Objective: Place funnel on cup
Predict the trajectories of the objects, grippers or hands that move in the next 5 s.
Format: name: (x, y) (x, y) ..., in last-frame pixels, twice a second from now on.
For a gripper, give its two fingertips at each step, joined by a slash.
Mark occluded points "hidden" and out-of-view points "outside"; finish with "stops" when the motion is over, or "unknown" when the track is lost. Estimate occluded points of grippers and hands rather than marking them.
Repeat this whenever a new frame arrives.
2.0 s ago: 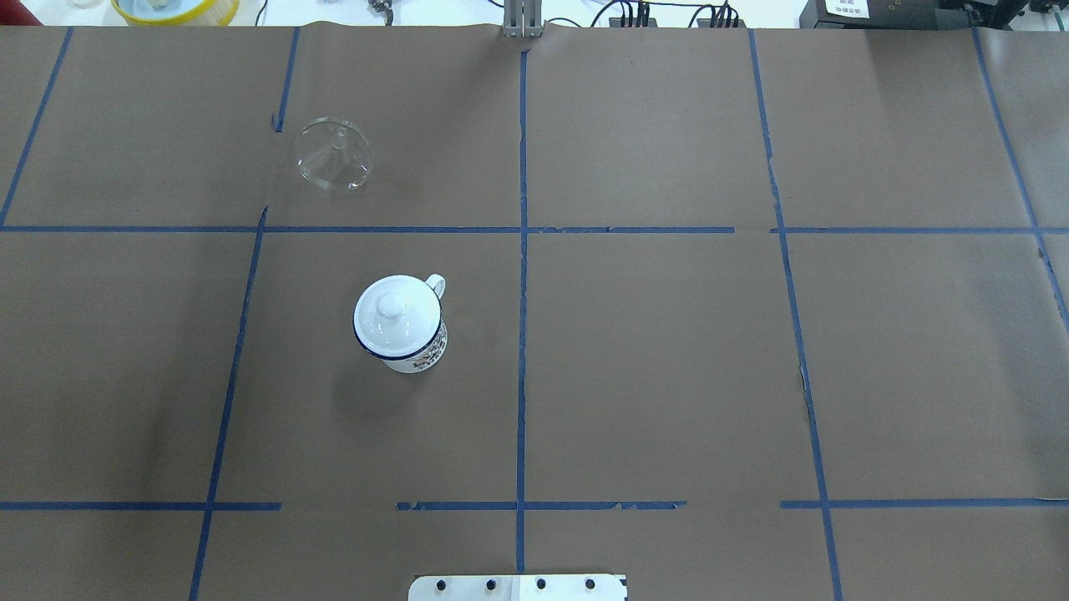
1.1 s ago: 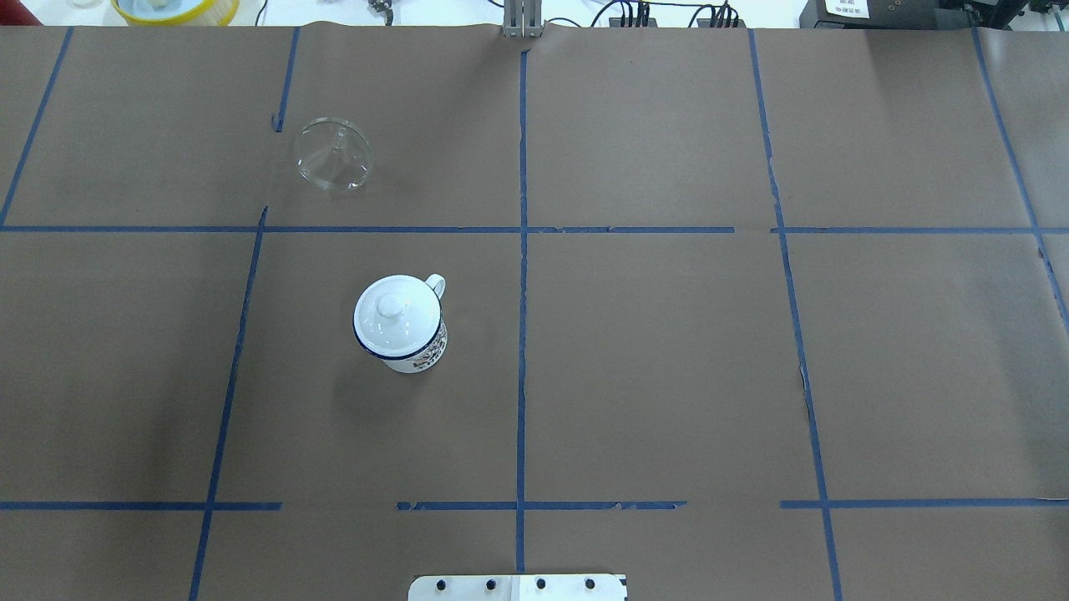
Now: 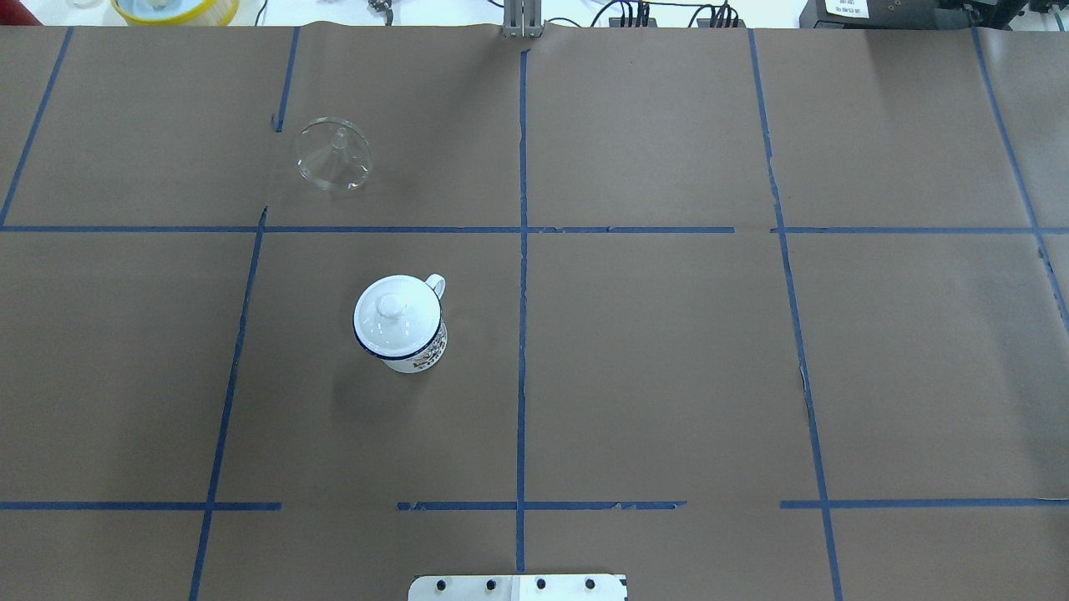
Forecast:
white round lid: (398, 316) (398, 316) (398, 316) (398, 316) (398, 316) (398, 316) (398, 316) (398, 316) (398, 316) (396, 312) (353, 278)
robot's left gripper: outside outside/(47, 153) (185, 206)/(263, 212) (282, 252)/(359, 257) (342, 291)/(412, 296) (357, 294)/(418, 298) (367, 301)/(416, 305) (373, 307)/(416, 311) (382, 308)/(408, 311) (379, 304)/(406, 307) (332, 261)/(360, 263)

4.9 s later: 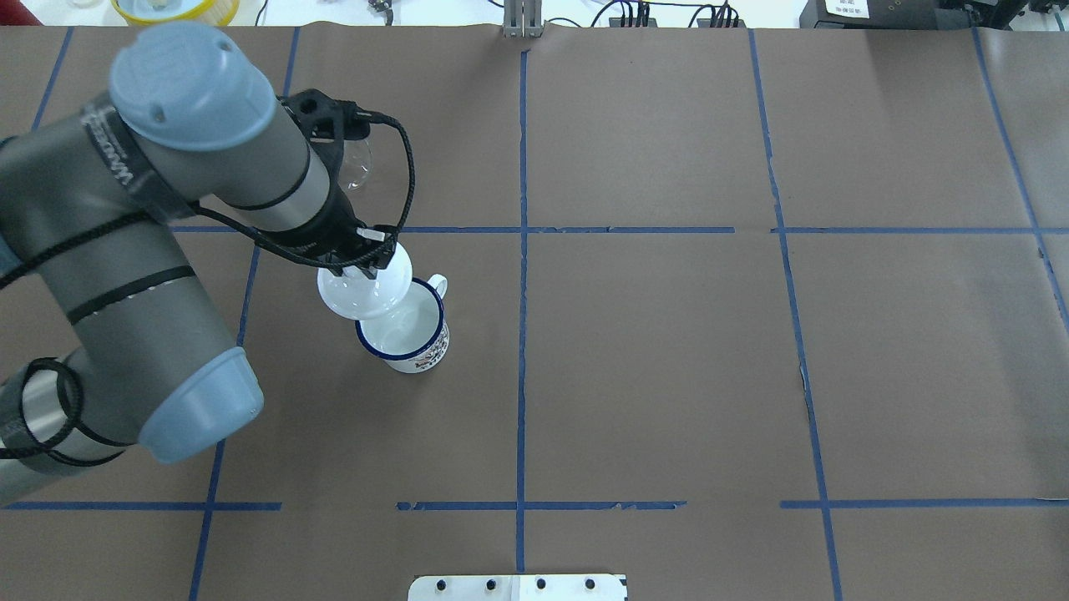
white round lid: (364, 277) (272, 282) (273, 298) (287, 315) stops
robot's left gripper: (342, 269)/(371, 272) (245, 270)/(274, 274) (245, 296)/(270, 299) (270, 311)/(294, 314) (271, 312)/(294, 316) (263, 304)/(304, 315) (239, 235)/(303, 246) (247, 200)/(311, 183) (299, 184)/(337, 136) (328, 172)/(349, 117) (329, 163)/(345, 108)

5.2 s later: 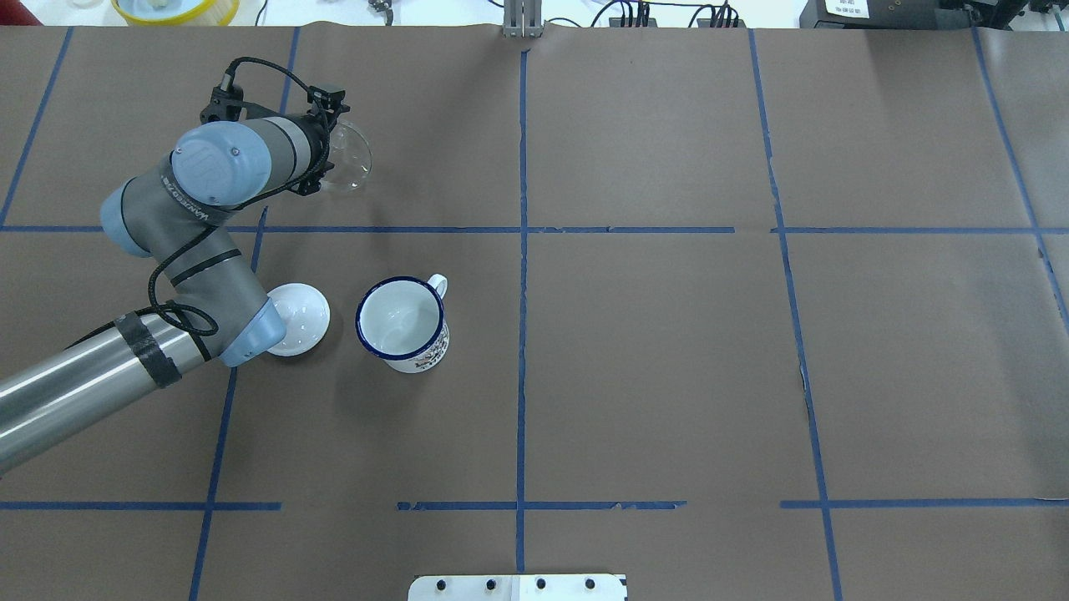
clear glass funnel: (332, 154) (329, 157) (331, 157) (331, 146) (318, 149) (304, 154) (307, 210) (320, 296) (333, 315) (361, 299) (377, 297)
robot's left gripper: (329, 161)/(344, 109) (336, 144)/(343, 117) (340, 129)/(343, 120) (339, 115)/(341, 110) (348, 90)/(350, 84) (342, 110)/(347, 105) (338, 201)/(345, 199) (370, 299)/(377, 298) (386, 309)/(394, 308) (406, 300)/(413, 302) (404, 297)/(411, 300)

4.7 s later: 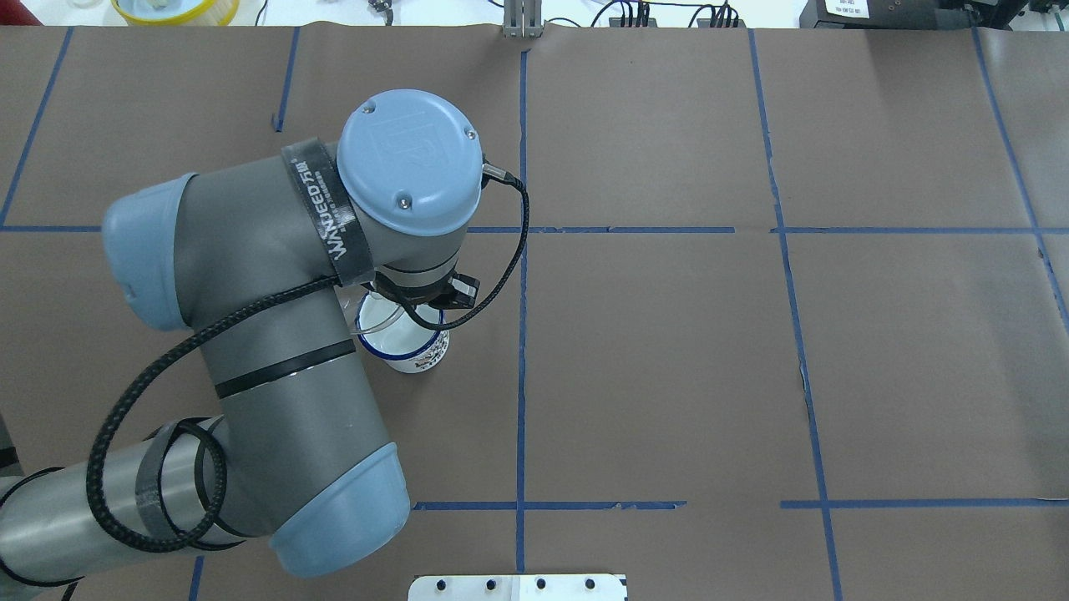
clear glass funnel: (371, 294) (379, 299) (388, 304) (397, 308) stops
robot's left gripper: (405, 298)/(413, 300) (403, 298)/(409, 301) (411, 305)/(417, 308) (415, 310)/(424, 314) (392, 301)/(447, 328) (383, 267)/(454, 300) (307, 165)/(384, 186) (103, 85)/(174, 98) outside outside outside

